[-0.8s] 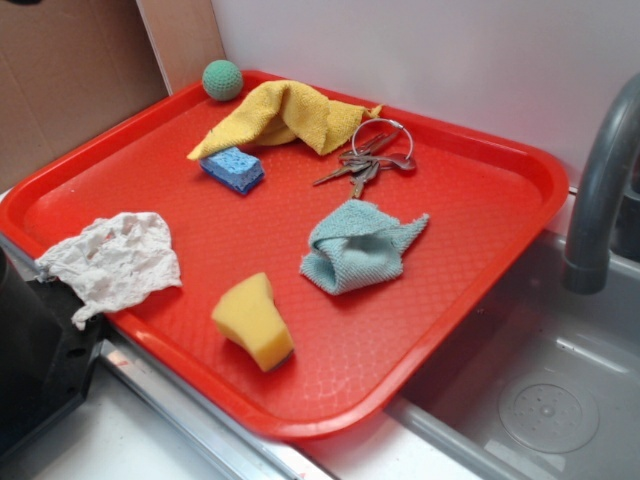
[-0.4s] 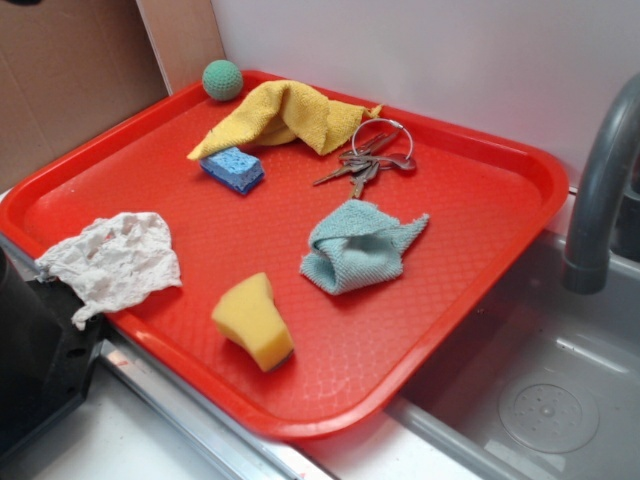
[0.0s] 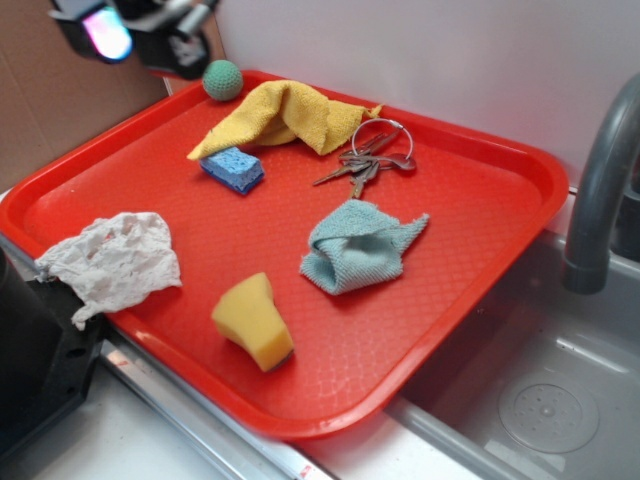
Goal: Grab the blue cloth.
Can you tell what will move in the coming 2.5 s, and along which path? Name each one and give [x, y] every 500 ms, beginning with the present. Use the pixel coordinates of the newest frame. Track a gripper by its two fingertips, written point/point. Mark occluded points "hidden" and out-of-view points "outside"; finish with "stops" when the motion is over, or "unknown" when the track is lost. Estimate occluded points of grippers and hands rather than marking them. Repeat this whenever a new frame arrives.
light blue cloth: [358, 247] [358, 252] [358, 256] [352, 261] [308, 173] [196, 39]
robot's right gripper: [138, 69]/[196, 80] [315, 166]/[359, 210] [356, 220]/[375, 278] [350, 267]/[366, 316] [310, 233]/[316, 252] [201, 45]/[208, 58]

